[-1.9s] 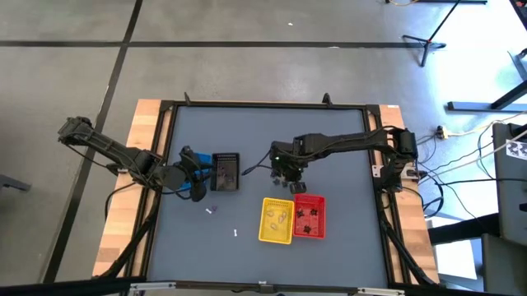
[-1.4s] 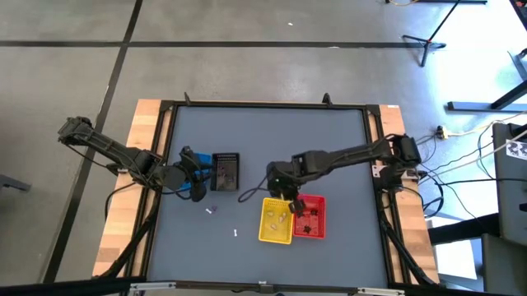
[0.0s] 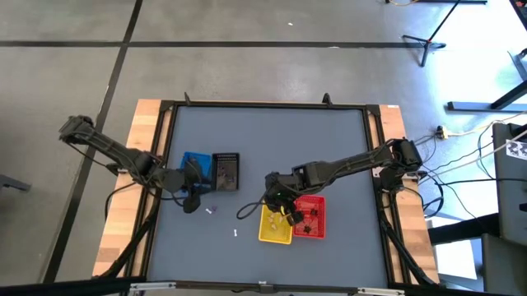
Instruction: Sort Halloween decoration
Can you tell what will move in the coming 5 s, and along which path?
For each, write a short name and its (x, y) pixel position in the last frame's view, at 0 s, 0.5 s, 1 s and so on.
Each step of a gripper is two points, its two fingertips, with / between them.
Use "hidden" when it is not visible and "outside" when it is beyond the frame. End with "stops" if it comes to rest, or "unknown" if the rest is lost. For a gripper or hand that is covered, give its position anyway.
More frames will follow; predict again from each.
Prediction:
small white bone: (236, 233) (236, 233) (236, 233) (236, 233) (236, 233) (236, 233) (236, 233) (236, 233) (236, 232) (235, 230) (227, 213)
robot's left gripper: (214, 185)/(215, 191) (232, 208)/(231, 215) (238, 228)/(235, 235) (236, 234)/(233, 240) (239, 233)/(235, 239) (236, 231)/(232, 237) (234, 231)/(232, 234) (234, 231)/(234, 232) (235, 231)/(235, 231) (235, 231)/(235, 231) (226, 212)/(226, 212)

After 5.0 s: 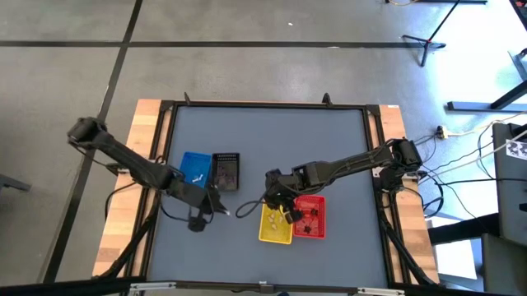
small white bone: (227, 213) (197, 177) hidden hidden hidden hidden hidden hidden hidden hidden hidden
robot's left gripper: (226, 212)/(226, 212) (193, 177)/(193, 177) (189, 173)/(190, 176) (193, 173)/(195, 179) stops
robot's right gripper: (273, 208)/(270, 200) (272, 203)/(269, 195) (271, 195)/(269, 186) (272, 176)/(271, 168) (273, 175)/(273, 167) (272, 181)/(271, 174) (274, 179)/(274, 171) stops

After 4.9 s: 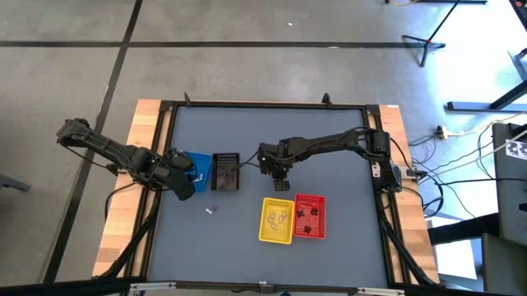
robot's left gripper: (194, 171)/(197, 177) (194, 171)/(197, 176) (194, 171)/(197, 176) (194, 171)/(197, 176) (195, 171)/(197, 176) (197, 171)/(199, 177) (197, 171)/(199, 177) (198, 172)/(201, 178) (208, 178)/(209, 184) (216, 204)/(214, 211) (217, 209)/(215, 216)
robot's right gripper: (275, 177)/(275, 175) (277, 175)/(277, 174) (279, 176)/(279, 175) (282, 195)/(282, 193) (300, 211)/(299, 209) (303, 212)/(302, 210) stops

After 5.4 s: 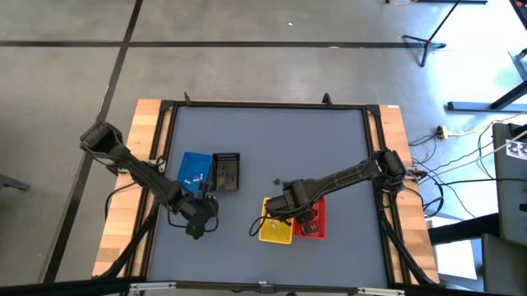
robot's left gripper: (216, 209)/(214, 216) (216, 208)/(214, 214) (215, 209)/(215, 213) (215, 210)/(215, 212) (219, 212)/(219, 214) (232, 213)/(232, 215) (238, 187)/(238, 189) (233, 177)/(234, 179) stops
robot's right gripper: (301, 216)/(299, 208) (300, 216)/(297, 209) (300, 216)/(297, 209) (300, 216)/(297, 209) (300, 216)/(297, 209) (300, 216)/(297, 209) (300, 216)/(297, 209) (300, 216)/(298, 208) (301, 216)/(298, 208) (301, 196)/(298, 188) (295, 183)/(293, 175)

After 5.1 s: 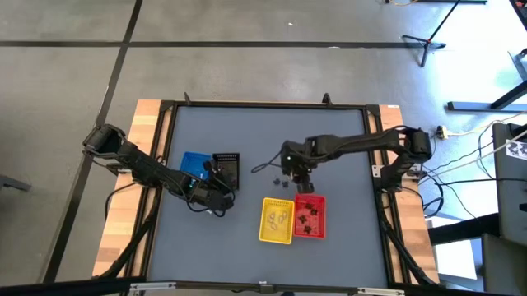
robot's right gripper: (292, 182)/(291, 175) (287, 182)/(285, 175) (283, 185)/(281, 178) (280, 184)/(280, 177) (277, 184)/(277, 177) (276, 184)/(275, 177) (276, 182)/(275, 179) (276, 181)/(275, 179) (275, 180)/(274, 177) stops

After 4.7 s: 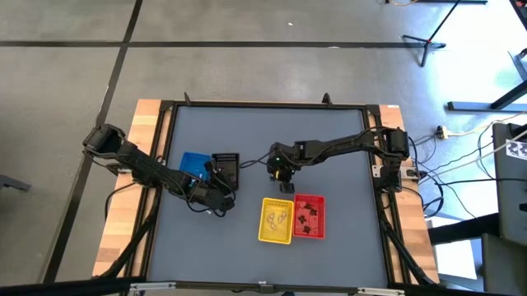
robot's right gripper: (274, 179)/(273, 177) (273, 180)/(273, 171) (271, 182)/(272, 171) (272, 182)/(272, 171) (272, 181)/(272, 173) (272, 180)/(272, 175) (272, 180)/(272, 174) (273, 178)/(273, 172) (287, 193)/(287, 188) (307, 216)/(305, 210) (308, 218)/(305, 209)

